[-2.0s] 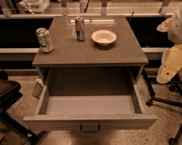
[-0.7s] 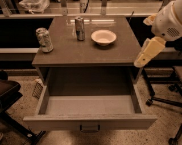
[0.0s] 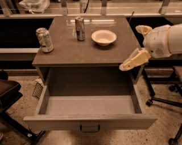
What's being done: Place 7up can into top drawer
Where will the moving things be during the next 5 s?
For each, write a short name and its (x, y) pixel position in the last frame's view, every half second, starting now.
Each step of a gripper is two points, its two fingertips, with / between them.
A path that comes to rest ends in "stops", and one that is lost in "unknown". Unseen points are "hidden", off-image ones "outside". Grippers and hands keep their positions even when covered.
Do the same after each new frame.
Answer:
robot gripper: (121, 68)/(137, 28) (116, 64)/(133, 22) (108, 58)/(125, 19) (87, 47)/(106, 16) (69, 40)/(89, 14) (55, 37)/(75, 15) (42, 36)/(63, 13) (40, 37)/(60, 15) (37, 40)/(56, 20) (34, 41)/(50, 25) (33, 40)/(42, 31)

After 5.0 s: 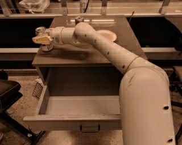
7up can: (44, 39) (43, 39) (43, 39) (48, 37) (56, 40) (68, 57) (83, 76) (82, 81) (79, 90) (78, 93) (77, 93)
robot gripper: (33, 40)/(42, 31) (33, 39)/(39, 32) (33, 38)/(38, 32) (38, 37)/(44, 29) (46, 40)/(54, 29) (57, 59)/(65, 46) (74, 79)/(80, 66) (74, 82)/(80, 71) (72, 92)/(78, 81) (71, 95)/(76, 84) (70, 95)/(76, 84)

